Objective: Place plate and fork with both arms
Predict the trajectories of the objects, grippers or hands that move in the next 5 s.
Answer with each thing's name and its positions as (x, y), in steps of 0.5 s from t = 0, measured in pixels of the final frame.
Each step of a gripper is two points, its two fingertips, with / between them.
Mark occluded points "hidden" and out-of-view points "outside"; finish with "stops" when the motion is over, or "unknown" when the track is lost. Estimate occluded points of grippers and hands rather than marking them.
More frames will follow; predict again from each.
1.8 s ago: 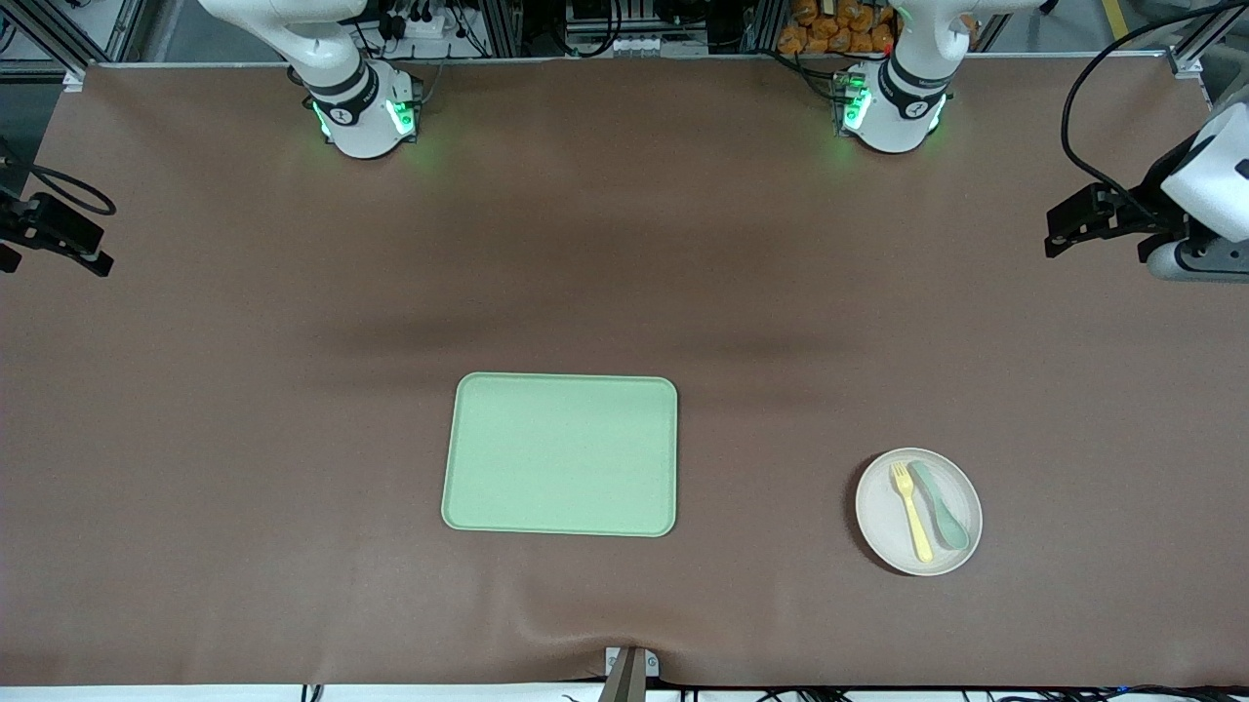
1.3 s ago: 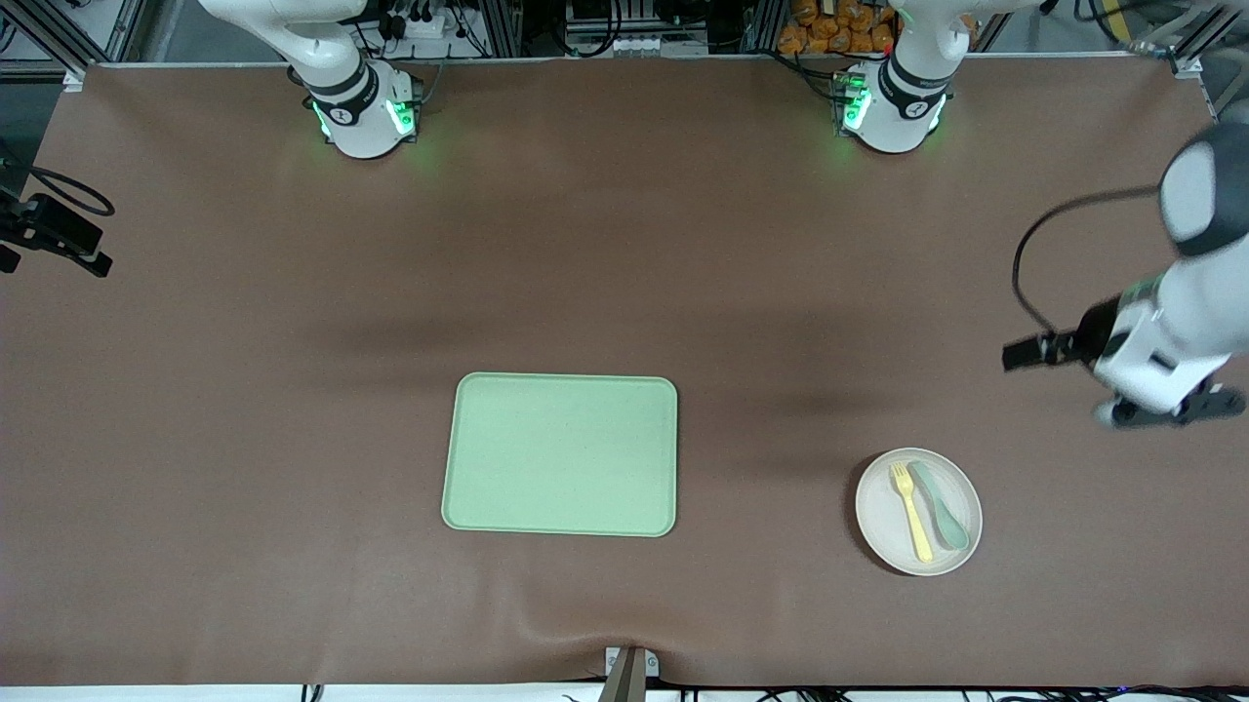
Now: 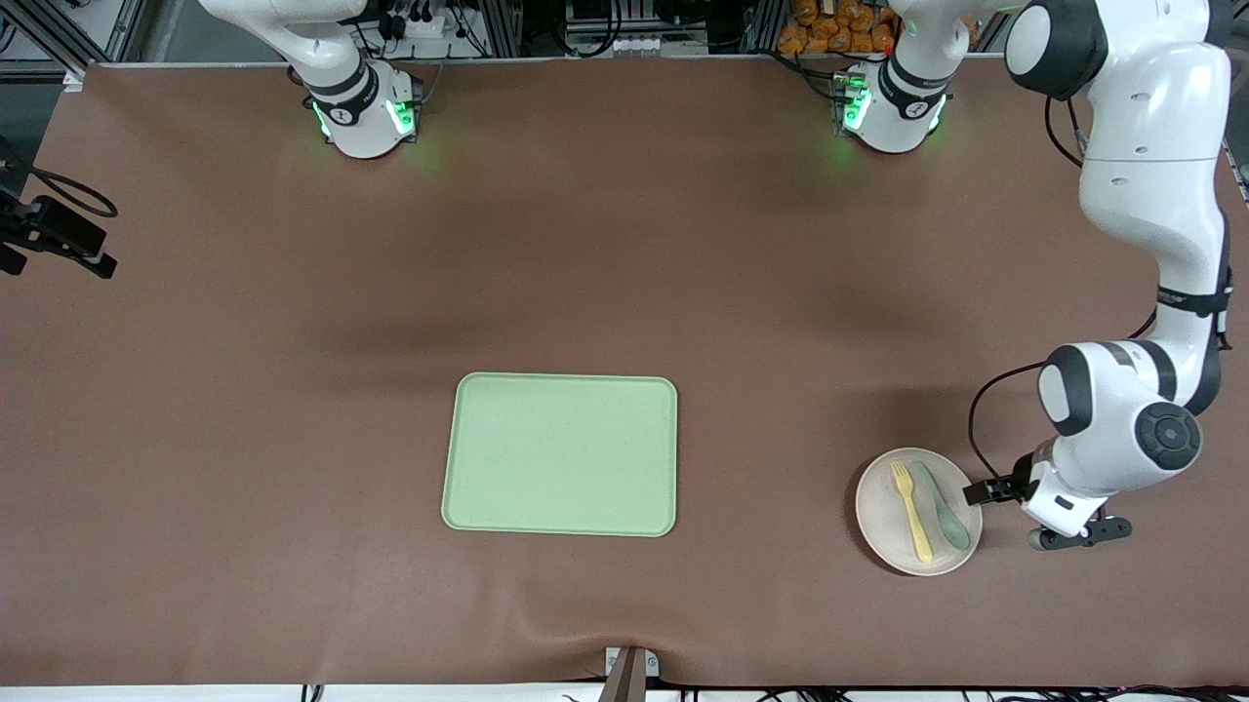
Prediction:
round beige plate: (919, 511) (916, 510) (912, 509) (896, 506) (843, 495) (790, 484) (722, 469) (646, 452) (582, 440) stops
yellow fork: (911, 513) (908, 511) (904, 510) (888, 506) (835, 495) (781, 484) (714, 469) (639, 452) (576, 440) stops
grey-green spoon: (939, 505) (937, 505) (934, 505) (920, 503) (868, 495) (815, 487) (748, 473) (672, 456) (607, 443) stops
robot's left gripper: (971, 501)/(1022, 491) (963, 503)/(1013, 494) (952, 503)/(981, 498) (958, 506)/(967, 504) (957, 508)/(960, 507) (871, 494)/(874, 495) (761, 476)/(764, 477) (651, 440)/(654, 441) (636, 450)/(638, 451) stops
robot's right gripper: (25, 268)/(109, 271) (26, 268)/(110, 271) (26, 268)/(110, 271) (30, 272)/(113, 275) (36, 277)/(118, 280) (40, 281)/(121, 285) (44, 285)/(124, 289) (61, 296)/(139, 299) (68, 301)/(146, 303) (154, 341)/(221, 348) (307, 380)/(368, 395)

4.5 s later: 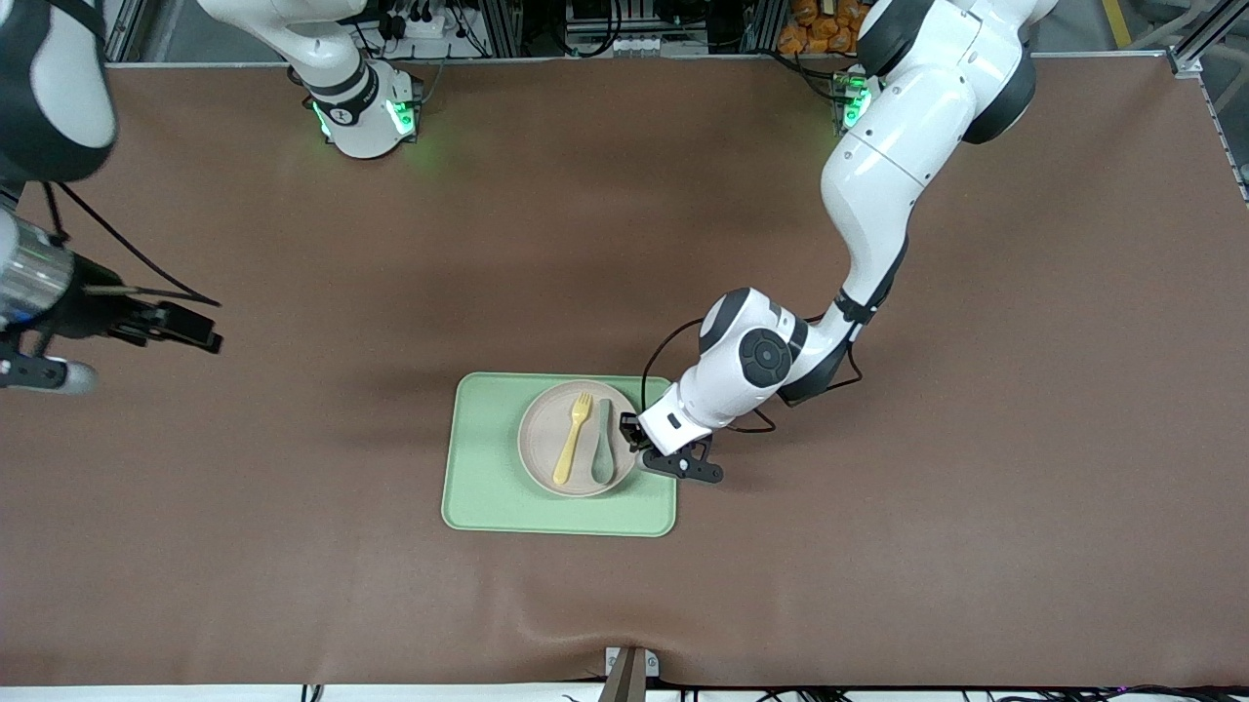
yellow fork: (572, 439) (572, 435) (572, 435) (572, 435) (572, 435) (572, 435) (572, 435) (572, 435) (522, 449) (486, 459) (494, 455)
robot's left gripper: (631, 447)/(634, 448) (628, 447)/(630, 448) (619, 455)/(646, 461) (646, 471)/(701, 480) (772, 446)/(835, 447) (931, 397)/(999, 386) (968, 337)/(1045, 327) (1027, 266)/(1112, 265) (1062, 236)/(1150, 241) stops
robot's right gripper: (152, 340)/(219, 347) (306, 379)/(366, 394) (416, 414)/(473, 430) (482, 427)/(534, 442) (527, 423)/(566, 429) (551, 424)/(582, 429) (558, 430)/(583, 434) (566, 432)/(575, 433) (539, 441)/(548, 443) (475, 458)/(484, 459) (492, 452)/(500, 453)

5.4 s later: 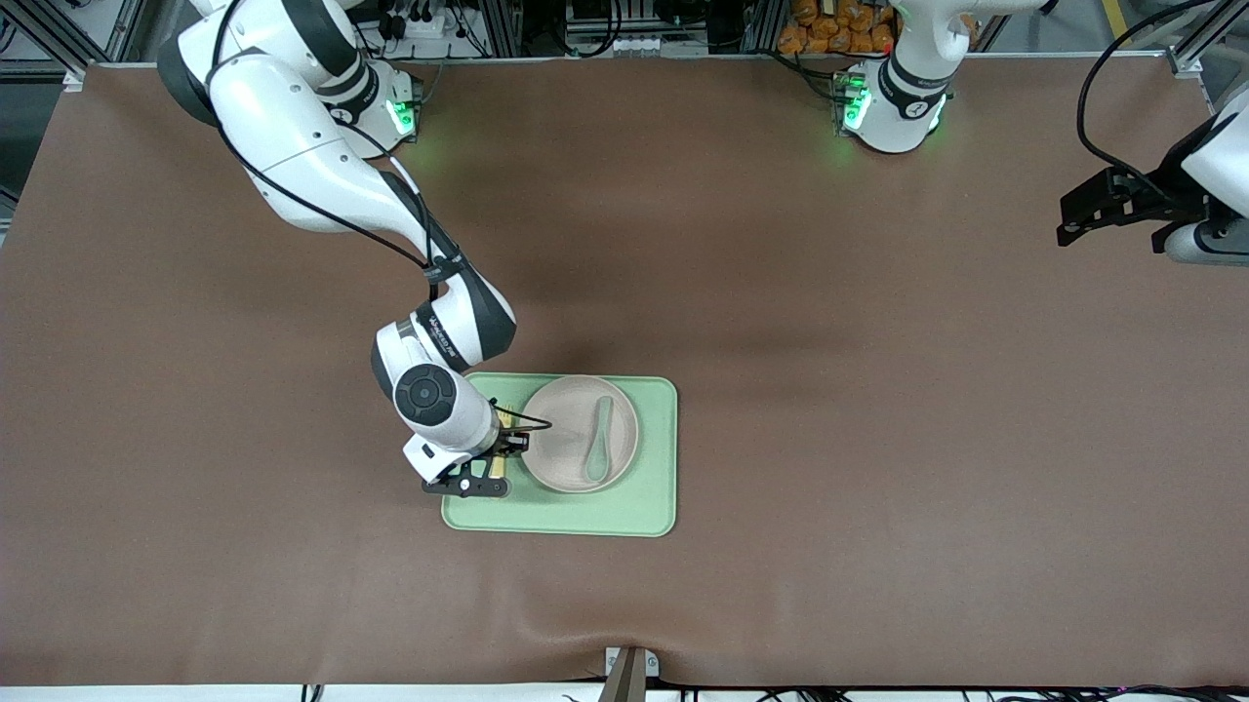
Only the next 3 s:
robot's right gripper: (494, 451)/(504, 452) (435, 454)/(482, 459) (316, 447)/(380, 459) (215, 384)/(291, 390) (114, 302)/(196, 304) (81, 270)/(165, 272) (61, 282)/(147, 283)

